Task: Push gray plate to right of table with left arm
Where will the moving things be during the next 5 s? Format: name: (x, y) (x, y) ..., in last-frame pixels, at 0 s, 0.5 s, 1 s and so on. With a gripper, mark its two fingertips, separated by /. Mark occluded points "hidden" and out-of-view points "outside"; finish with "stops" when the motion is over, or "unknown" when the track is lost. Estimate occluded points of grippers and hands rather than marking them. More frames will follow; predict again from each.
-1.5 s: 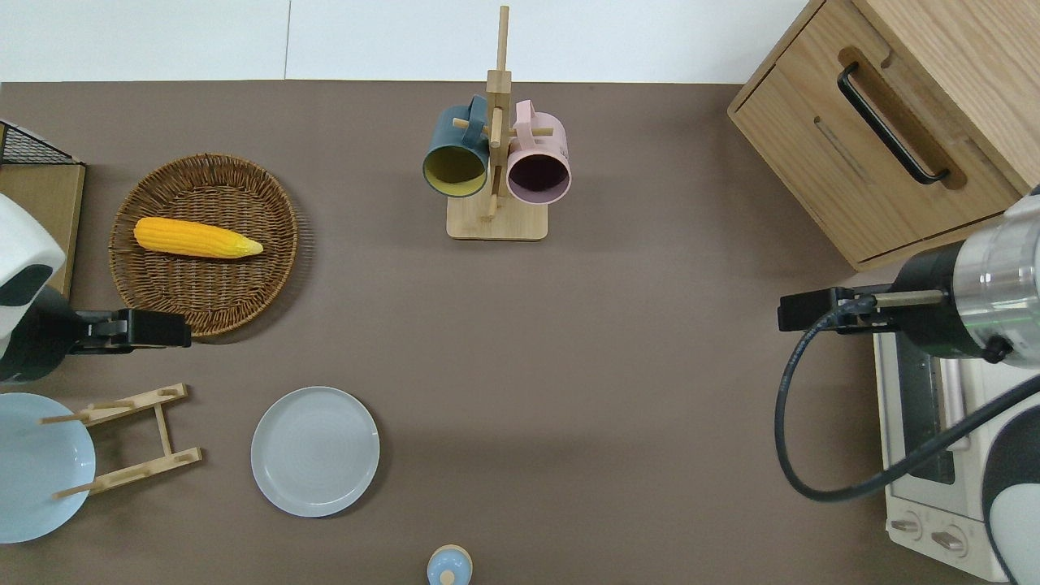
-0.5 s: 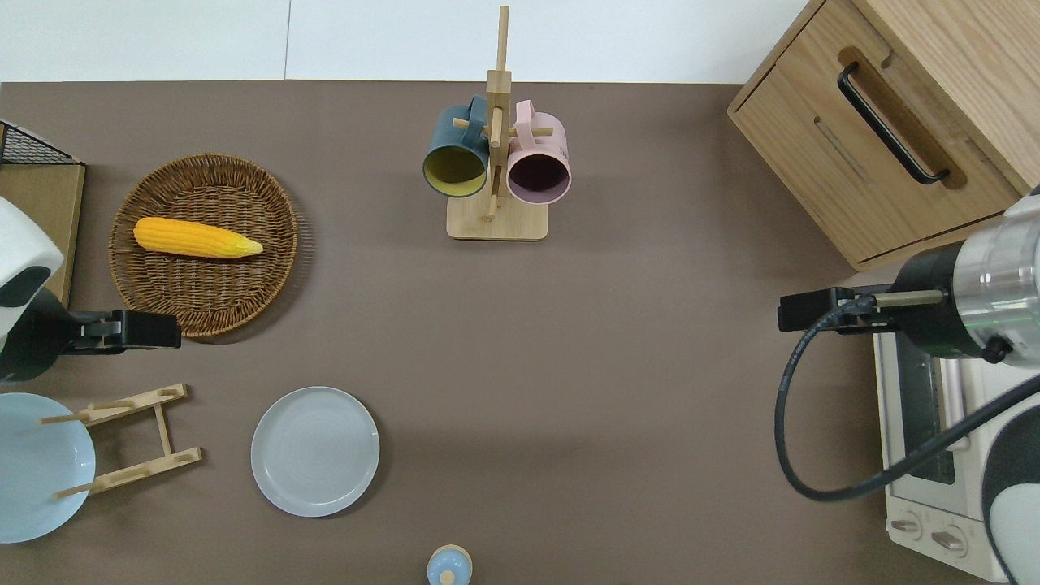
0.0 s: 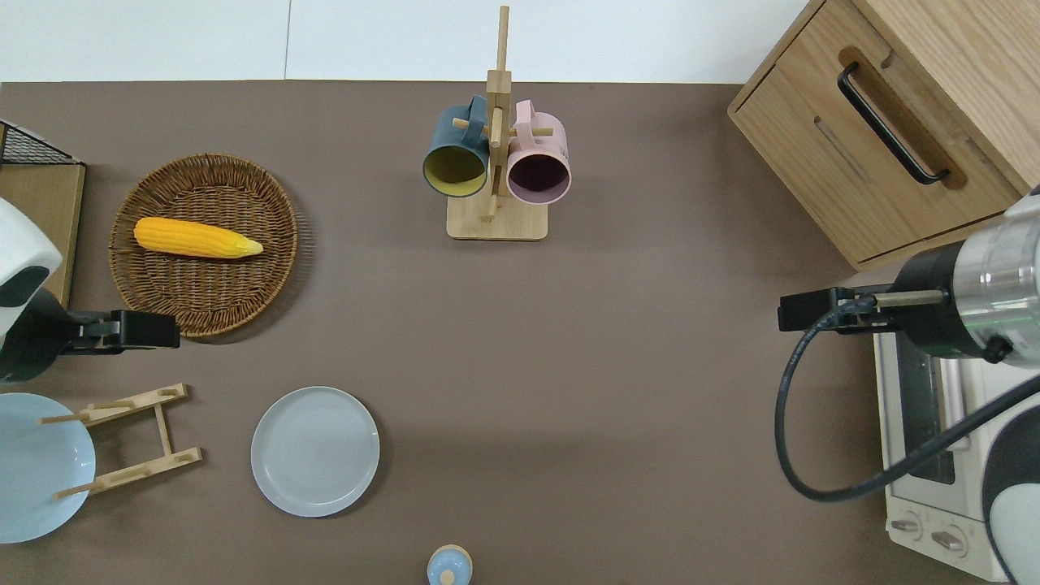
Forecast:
gray plate: (315, 452) (315, 452) (315, 452) (315, 452) (315, 452) (315, 452) (315, 452) (317, 452) (321, 442) (325, 440) (345, 438)
robot's left gripper: (175, 338)/(85, 345) (191, 355)/(106, 363) (220, 396)/(143, 407) (235, 429)/(165, 442) (261, 441)/(201, 455) (276, 439)/(224, 453) (281, 449)/(236, 460) (273, 453)/(250, 459) (264, 456)/(261, 457) (266, 454)/(265, 454) (295, 451)/(294, 451)

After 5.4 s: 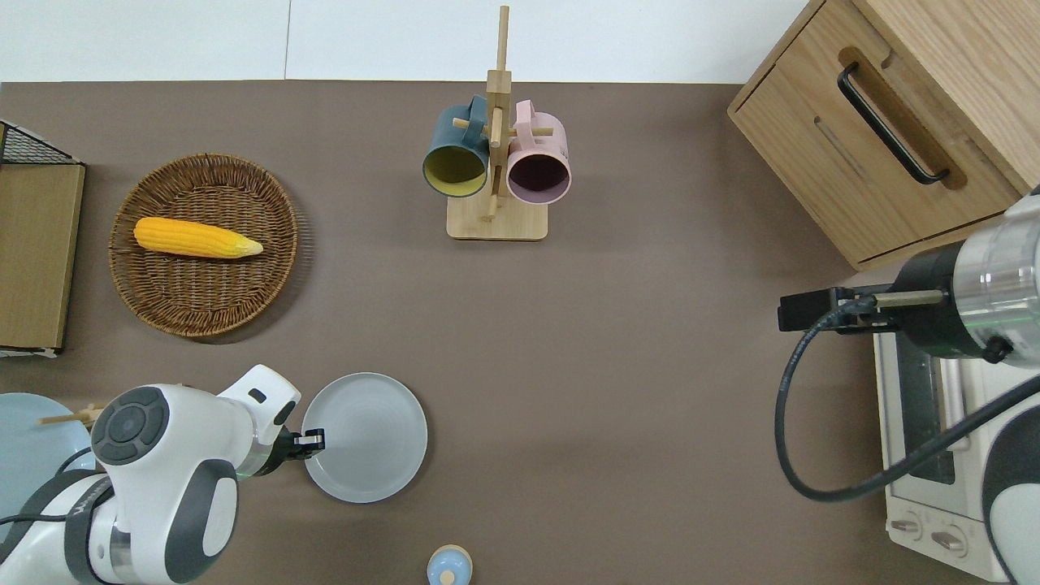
gray plate: (364, 437) (430, 434) (452, 432) (501, 427) (533, 426) (550, 428) (588, 429) (599, 429) (608, 429) stops
robot's left gripper: (330, 451)/(328, 451) (372, 450)/(370, 450) (410, 448)/(408, 449) (444, 445)/(442, 445) (478, 445)/(477, 446) (511, 448)/(510, 448) (536, 450)/(534, 450) (552, 451)/(550, 451) (570, 448)/(541, 458) (569, 437)/(513, 452) (518, 399)/(458, 413)

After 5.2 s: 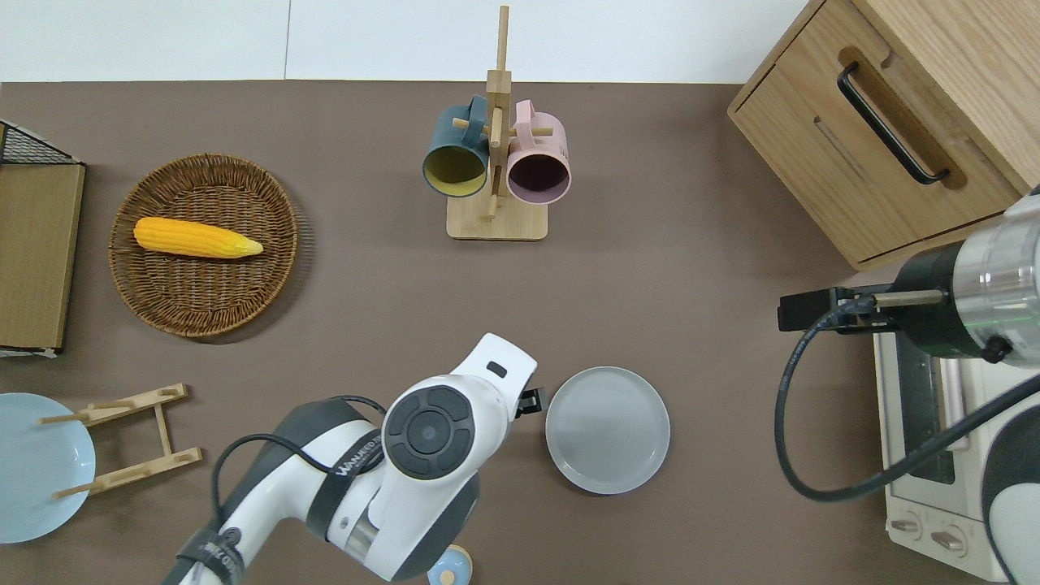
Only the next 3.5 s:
robot's left gripper: (486, 378)/(425, 394) (412, 346)/(350, 364) (376, 329)/(313, 349) (301, 298)/(234, 324) (273, 298)/(203, 320) (200, 293)/(123, 315) (170, 300)/(85, 322) (164, 304)/(76, 326)

